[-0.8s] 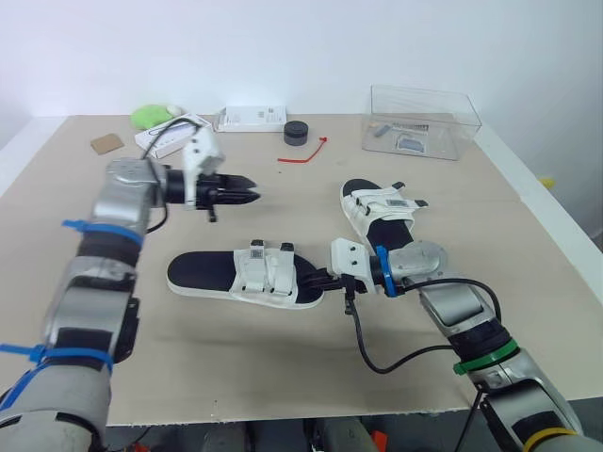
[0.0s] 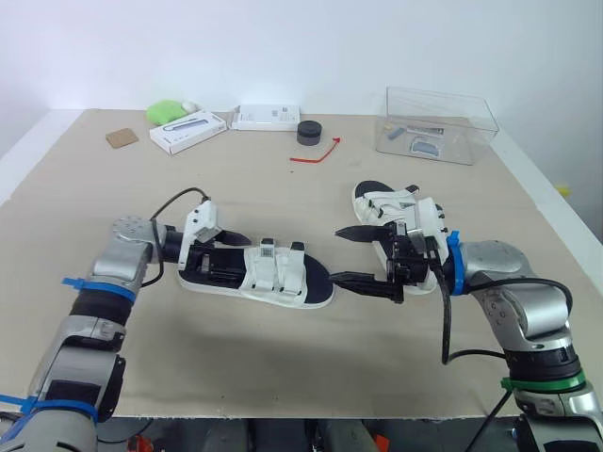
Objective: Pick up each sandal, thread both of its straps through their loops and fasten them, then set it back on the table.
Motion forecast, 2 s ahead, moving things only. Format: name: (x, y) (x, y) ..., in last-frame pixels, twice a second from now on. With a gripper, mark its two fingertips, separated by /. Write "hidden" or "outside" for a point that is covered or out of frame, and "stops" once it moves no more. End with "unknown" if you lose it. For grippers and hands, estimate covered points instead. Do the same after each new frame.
white sandal with black insole: (258, 276) (267, 270) (256, 254) (200, 199) (199, 206)
left gripper: (252, 242)/(259, 278) (277, 245)/(276, 260) (266, 234)/(266, 245) (211, 175)/(216, 181) (202, 173)/(208, 177)
right gripper: (334, 233)/(329, 277) (338, 229)/(331, 275) (334, 225)/(327, 272) (321, 215)/(312, 260) (320, 215)/(309, 255)

